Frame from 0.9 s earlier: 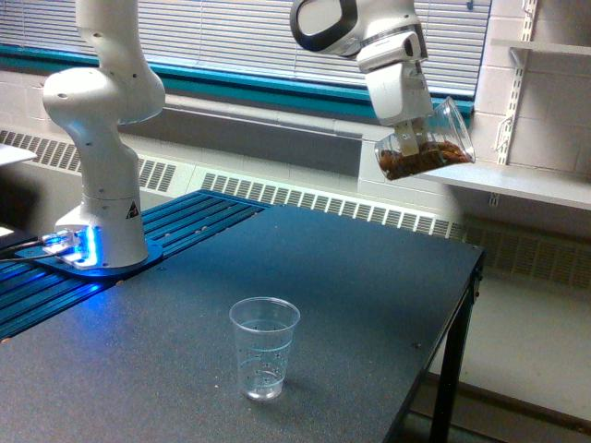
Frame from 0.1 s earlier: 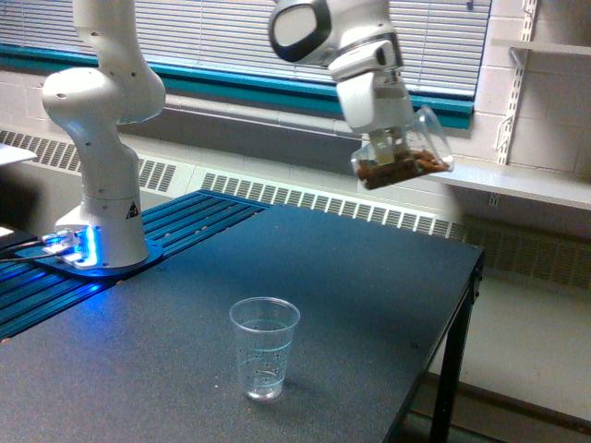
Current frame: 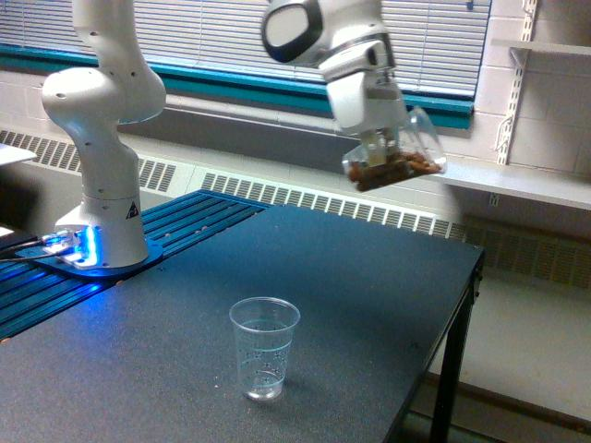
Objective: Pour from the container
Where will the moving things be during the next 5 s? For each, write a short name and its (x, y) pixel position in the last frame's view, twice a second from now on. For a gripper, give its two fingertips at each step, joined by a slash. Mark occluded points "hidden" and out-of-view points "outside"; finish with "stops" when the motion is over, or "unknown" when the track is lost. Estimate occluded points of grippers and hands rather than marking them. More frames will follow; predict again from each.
clear glass container: (395, 153) (329, 176) (270, 199) (237, 214) (218, 226) (217, 235) (216, 244) (215, 249) (213, 250) (211, 249) (207, 250)
brown almonds: (392, 171) (323, 193) (265, 216) (232, 232) (213, 244) (213, 251) (214, 259) (211, 263) (210, 264) (211, 267) (212, 278)
gripper: (382, 159)/(384, 159) (317, 182)/(320, 181) (264, 200)/(268, 200) (225, 219)/(228, 219) (212, 226)/(216, 226) (205, 237)/(208, 237) (212, 242)/(215, 243) (212, 247)/(215, 248) (212, 246)/(215, 246) (211, 243)/(213, 244) (205, 244)/(207, 245)

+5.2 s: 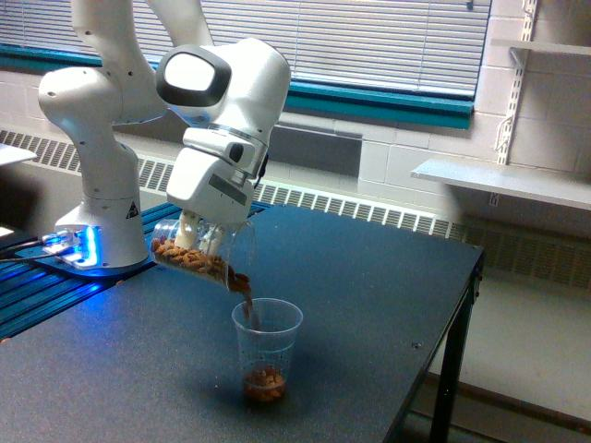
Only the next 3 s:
clear glass container: (205, 250) (205, 248) (208, 244) (210, 240) stops
brown almonds: (213, 284) (222, 303) (231, 317) (240, 330) (253, 345) (259, 359) (266, 374)
gripper: (203, 244)/(206, 245) (203, 242)/(205, 243) (207, 237)/(209, 238) (209, 233)/(210, 234) (213, 231)/(214, 232) stops

